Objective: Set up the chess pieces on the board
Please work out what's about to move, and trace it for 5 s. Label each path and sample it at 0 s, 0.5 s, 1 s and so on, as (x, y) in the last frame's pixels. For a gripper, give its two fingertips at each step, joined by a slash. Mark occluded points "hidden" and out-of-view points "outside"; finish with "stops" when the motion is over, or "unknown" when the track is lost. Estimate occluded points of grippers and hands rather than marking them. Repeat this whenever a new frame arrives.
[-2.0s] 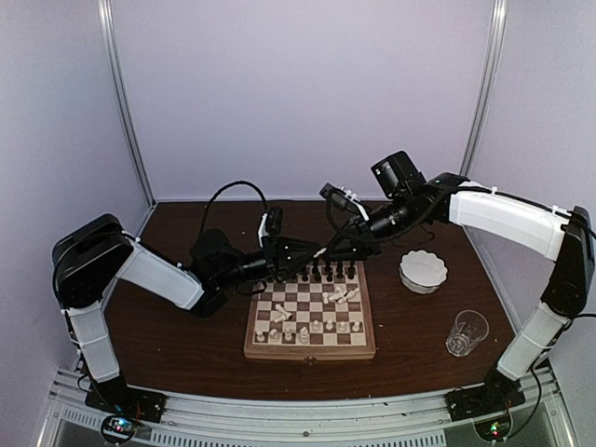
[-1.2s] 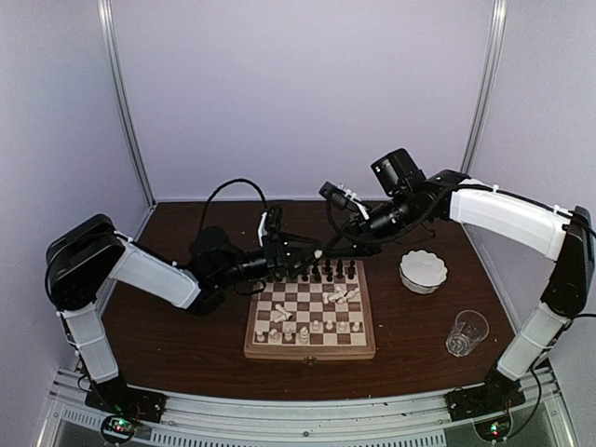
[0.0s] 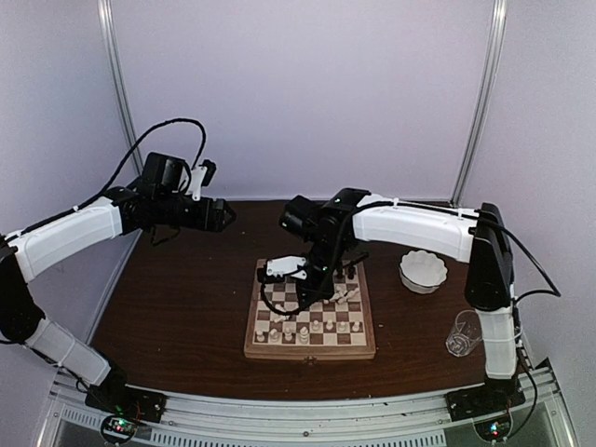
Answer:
white bishop: (283, 311) (283, 311) (283, 311) (283, 311) (283, 311) (283, 311) (283, 311) (284, 312) (285, 313) (297, 318) (297, 316)
robot's left gripper: (209, 214)/(235, 217) (198, 208)/(223, 207) (198, 208)/(223, 208) (199, 209)/(224, 208) (200, 209)/(224, 208) (201, 209)/(225, 209) (201, 210)/(225, 209) (196, 212)/(221, 211) stops
robot's right gripper: (302, 305)/(302, 303) (308, 318)/(307, 315) (306, 324)/(306, 322) (305, 326)/(305, 321) (305, 327)/(305, 321) (305, 328)/(304, 322) (299, 310)/(299, 300) (284, 303)/(286, 292) (283, 312)/(287, 301) (289, 313)/(291, 306) (284, 303)/(287, 293)

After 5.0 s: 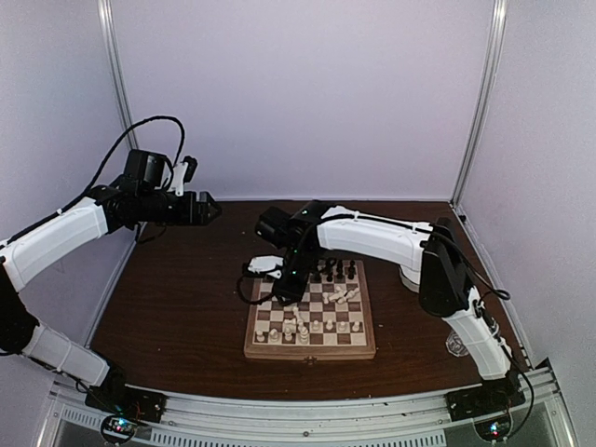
robot's left gripper: (197, 212)/(221, 211) (197, 213)/(222, 212) (199, 214)/(223, 213) (200, 215)/(224, 214) (200, 215)/(224, 214) (202, 216)/(225, 215) (231, 250)/(248, 251) (256, 290)/(258, 289) (270, 295)/(270, 295) (277, 303)/(277, 303) (279, 309)/(279, 309)
robot's right gripper: (285, 304)/(289, 293) (298, 311)/(303, 297) (305, 315)/(309, 301) (304, 316)/(308, 302) (297, 312)/(301, 298) (293, 307)/(297, 294) (307, 298)/(307, 288) (297, 310)/(295, 301) (295, 318)/(292, 308) (293, 322)/(291, 313) (292, 320)/(290, 316)

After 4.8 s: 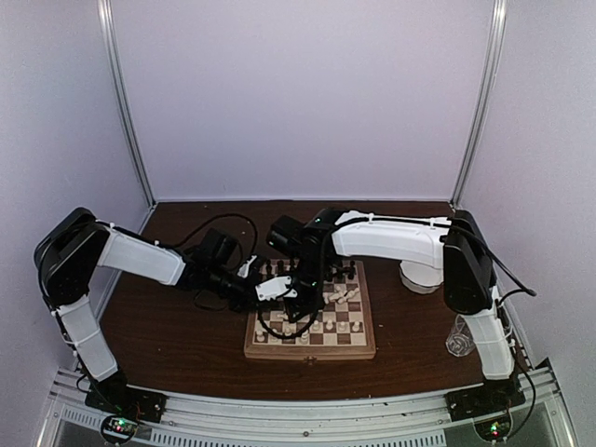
robot's left gripper: (278, 306)/(278, 306) (281, 311)/(281, 311) (279, 312)/(279, 312) (278, 312)/(278, 312) (283, 318)/(283, 318) (285, 323)/(285, 323) (267, 301)/(278, 298) (261, 297)/(272, 296) (255, 293)/(267, 292) stops
robot's right gripper: (293, 321)/(291, 314) (292, 320)/(290, 316) (290, 321)/(289, 318) (290, 322)/(289, 319) (292, 314)/(291, 312) (297, 300)/(296, 298) (295, 293)/(295, 290) (307, 304)/(307, 301) (299, 317)/(299, 314) (301, 323)/(300, 318) (302, 325)/(300, 316)

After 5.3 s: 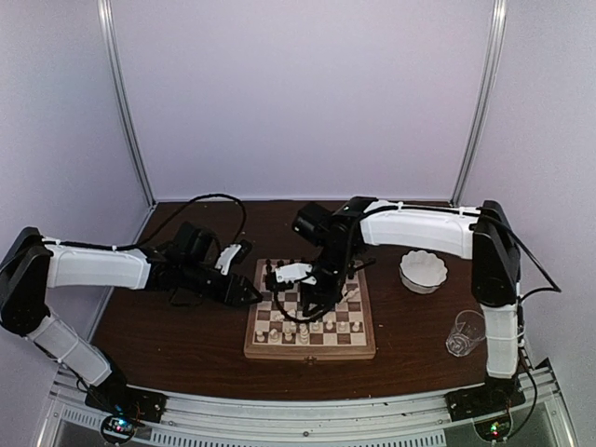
white bishop: (287, 315) (287, 315) (287, 315) (287, 315) (288, 307) (294, 273) (298, 242) (301, 239) (285, 259) (260, 292) (240, 319)
white pawn: (290, 325) (290, 325) (290, 325) (290, 324) (293, 312) (300, 277) (305, 247) (307, 243) hidden hidden hidden
robot's left gripper: (250, 296)/(261, 299) (274, 307)/(280, 316) (277, 307)/(282, 315) (277, 316)/(281, 324) (277, 312)/(279, 316) (284, 283)/(286, 286) (290, 250)/(292, 252) (293, 252)/(295, 253) (269, 248)/(273, 250) (227, 323)/(231, 324) (223, 322)/(236, 324)
robot's right gripper: (307, 314)/(305, 304) (347, 272)/(347, 261) (350, 275)/(351, 264) (348, 274)/(349, 263) (348, 274)/(349, 263) (336, 265)/(338, 256) (315, 261)/(318, 255) (308, 251)/(309, 250) (311, 259)/(312, 258) (327, 285)/(327, 283) (323, 300)/(323, 298)

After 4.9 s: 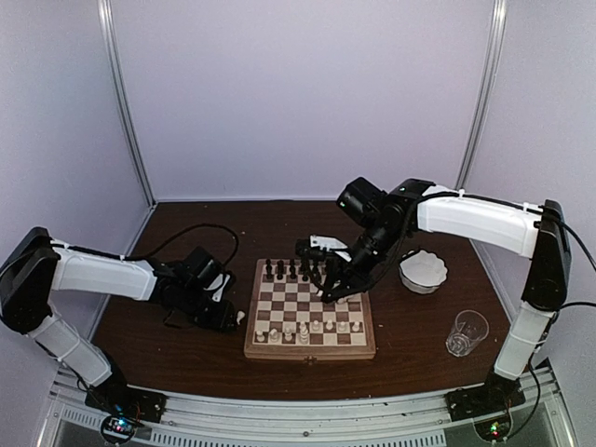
white pawn: hidden hidden hidden hidden hidden (313, 265) (316, 256) (310, 245) (309, 244) (311, 245) hidden
robot's left gripper: (225, 324)/(237, 326) (256, 281)/(268, 278) (294, 279)/(304, 272) (303, 276)/(308, 272) (307, 274)/(309, 271) (308, 259)/(309, 257) (311, 250)/(311, 248) (305, 241)/(306, 239) (305, 240)/(305, 237) (299, 251)/(303, 243) (215, 244)/(230, 238)
robot's right gripper: (324, 301)/(324, 298) (311, 283)/(310, 280) (306, 284)/(306, 281) (308, 285)/(308, 282) (310, 285)/(310, 279) (334, 253)/(336, 244) (316, 246)/(315, 248) (314, 243)/(314, 246) (313, 241)/(313, 243) (315, 246)/(315, 247) (298, 274)/(299, 272)

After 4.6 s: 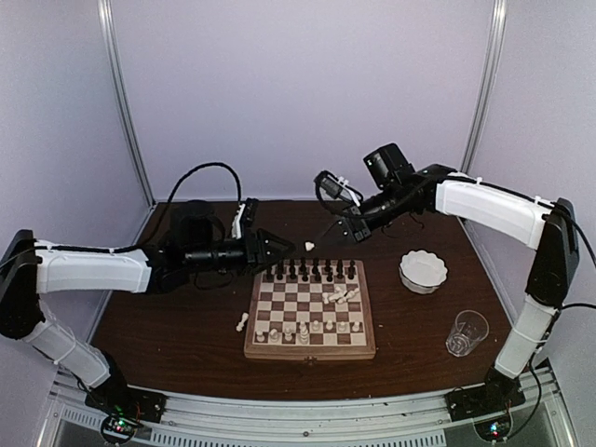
white bishop: (242, 321) (242, 321) (242, 321) (242, 321) (242, 321) (242, 321) (242, 321) (242, 321) (243, 310) (245, 277) (293, 263)
white pawn: (311, 246) hidden hidden hidden (288, 326) stops
robot's left gripper: (286, 254)/(294, 247) (204, 250)/(221, 245) (195, 266)/(212, 262) (195, 269)/(212, 265) (195, 269)/(212, 266) (195, 272)/(213, 269) (212, 318)/(226, 321) (226, 328)/(239, 335) (235, 326)/(242, 330) (240, 285)/(244, 287) (294, 274)/(297, 274)
robot's right gripper: (315, 245)/(316, 244) (297, 287)/(298, 285) (293, 307)/(293, 304) (293, 318)/(293, 316) (293, 324)/(292, 322) (292, 327)/(292, 319) (305, 297)/(305, 287) (323, 282)/(323, 271) (324, 282)/(325, 270) (325, 275)/(326, 262) (329, 270)/(320, 248)

